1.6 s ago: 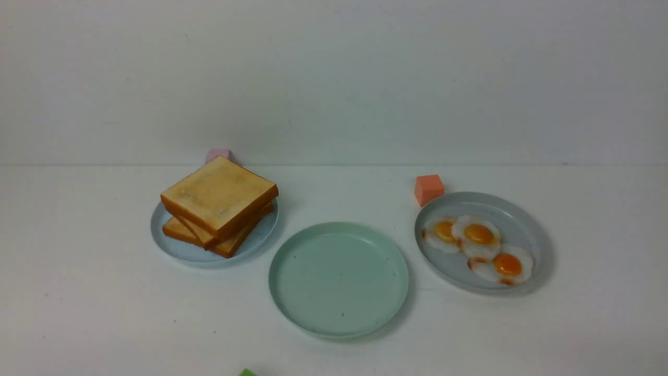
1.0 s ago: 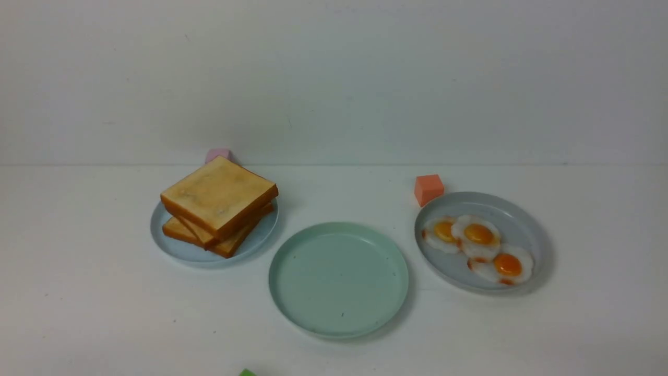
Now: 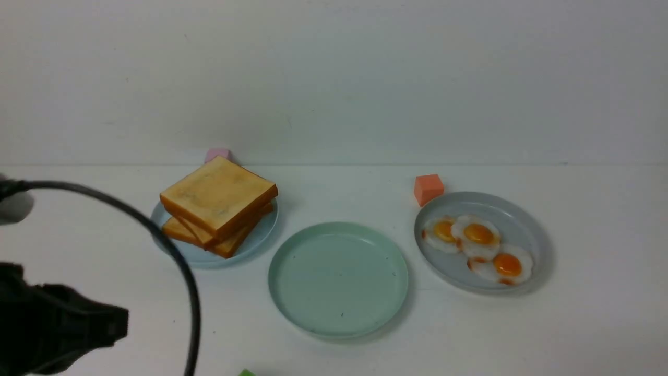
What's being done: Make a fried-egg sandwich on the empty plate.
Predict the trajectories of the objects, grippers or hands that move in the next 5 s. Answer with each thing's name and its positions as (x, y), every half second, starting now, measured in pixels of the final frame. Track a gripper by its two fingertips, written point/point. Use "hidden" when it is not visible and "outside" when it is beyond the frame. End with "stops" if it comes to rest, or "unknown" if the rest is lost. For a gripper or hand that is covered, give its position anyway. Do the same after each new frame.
toast slice: (219, 195) (219, 195) (219, 195) (219, 195) (216, 195) (213, 195) (211, 194) (209, 193) (210, 193) (210, 187) (207, 172)
robot's left gripper: (115, 325)/(115, 325) (212, 284)/(212, 284) (231, 221)/(231, 221) (215, 199)/(230, 204) (215, 214)/(242, 226) (224, 219)/(226, 220) (219, 216)/(232, 223) (212, 206)/(233, 217) (216, 212)/(235, 224) (224, 220)/(229, 223) (219, 192)/(221, 193)

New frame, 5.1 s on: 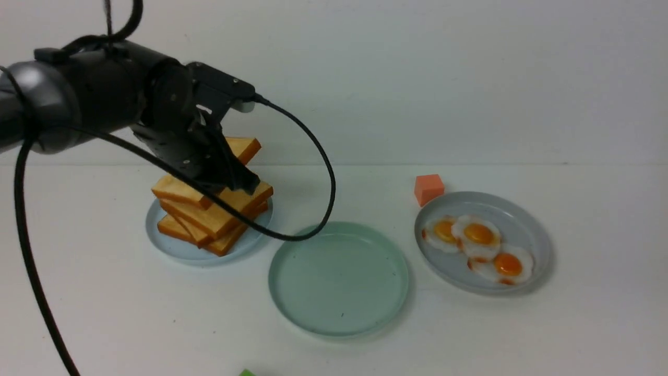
toast slice: (207, 169) (298, 209) (335, 248) (337, 273) (340, 278) stops
robot's left gripper: (216, 182)/(218, 183) (286, 198)/(288, 199) (344, 278)/(345, 280) (345, 286)/(347, 289) (341, 261)/(371, 286) (198, 192)/(198, 192) (51, 270)/(51, 270) (56, 269)/(56, 269) (58, 273)/(58, 273) (58, 276)/(59, 276) (60, 282)/(60, 282)
robot's right gripper: outside outside outside outside outside (554, 278)/(563, 271) (485, 247)/(506, 233) (453, 258)/(482, 236) (462, 252)/(489, 235) (455, 252)/(485, 235) (459, 257)/(487, 243)

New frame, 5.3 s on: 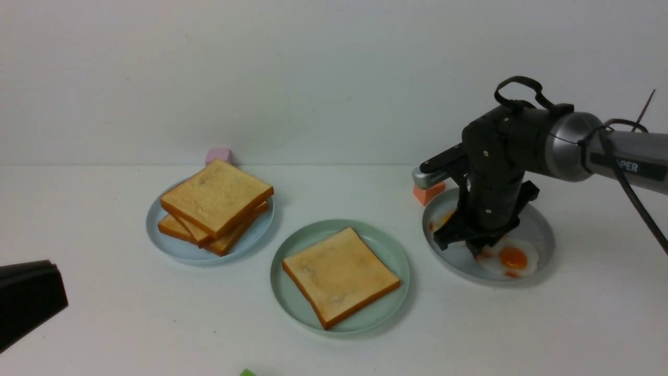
robot's left gripper: (60, 282)/(60, 282) (61, 287)/(61, 287) (61, 288)/(61, 289) (61, 292)/(62, 292) (61, 296)/(62, 298) (61, 296)/(63, 298) (61, 296)/(63, 298) (61, 295)/(62, 297) (59, 293)/(61, 295) (57, 290)/(59, 292) (57, 286)/(58, 288)
robot's right gripper: (473, 249)/(486, 241) (484, 247)/(485, 246) (485, 227)/(486, 226) (475, 236)/(499, 226) (495, 224)/(530, 227) (481, 210)/(517, 229) (477, 213)/(511, 230) (479, 204)/(516, 217) (471, 223)/(514, 231) (470, 224)/(503, 231) (472, 224)/(503, 228)

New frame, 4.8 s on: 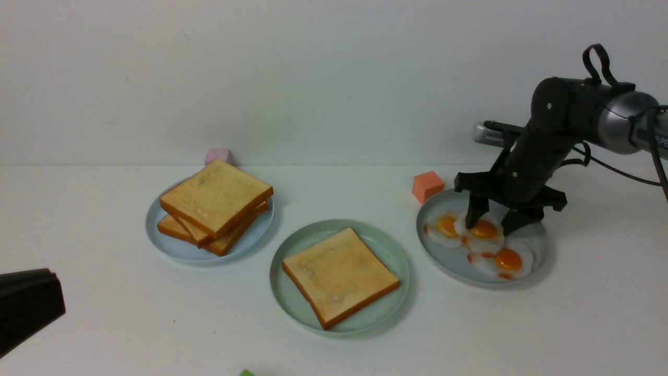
fried egg: (480, 231) (491, 225) (490, 217) (449, 212) (348, 255) (337, 270) stops
robot's left gripper: (57, 289)/(59, 291) (56, 283)/(58, 285) (55, 282)/(56, 284) (49, 274)/(51, 276) (49, 273)/(50, 275) (48, 273)/(50, 275) (49, 273)/(51, 275) (102, 339)/(104, 341) (266, 295)/(266, 295) (235, 200)/(235, 200) (222, 210)/(245, 223)
robot's right gripper: (471, 225)/(502, 230) (481, 210)/(512, 212) (488, 209)/(520, 210) (438, 201)/(470, 199) (334, 244)/(366, 236) (323, 261)/(354, 254) (324, 258)/(359, 248) (356, 225)/(390, 215) (532, 215)/(532, 215) outside outside

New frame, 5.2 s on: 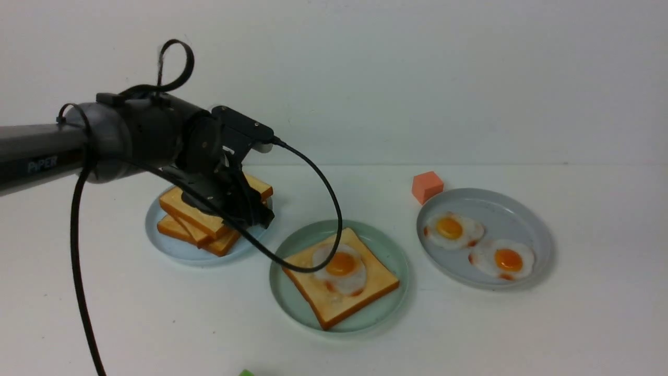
toast slice: (216, 198) (217, 198) (220, 195) (219, 189) (227, 178) (302, 190) (334, 241) (338, 260) (338, 264) (338, 270) (338, 270)
robot's left gripper: (223, 207)/(246, 221) (230, 217)/(242, 225) (237, 218)/(239, 219) (233, 203)/(234, 203) (241, 191)/(241, 191) (306, 200)/(306, 200) (344, 266)/(344, 267) (345, 280)/(345, 280) (342, 276)/(349, 286) (348, 250)/(362, 264) (268, 239)/(268, 239)

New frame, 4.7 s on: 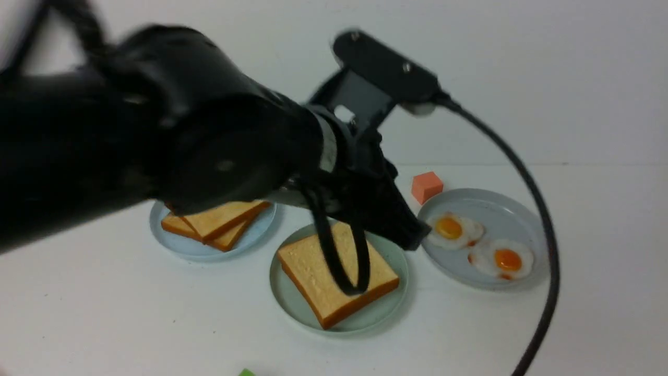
robot's left gripper: (378, 193)/(382, 196) (201, 304)/(201, 304) outside outside outside outside outside (7, 373)/(7, 373) outside stops

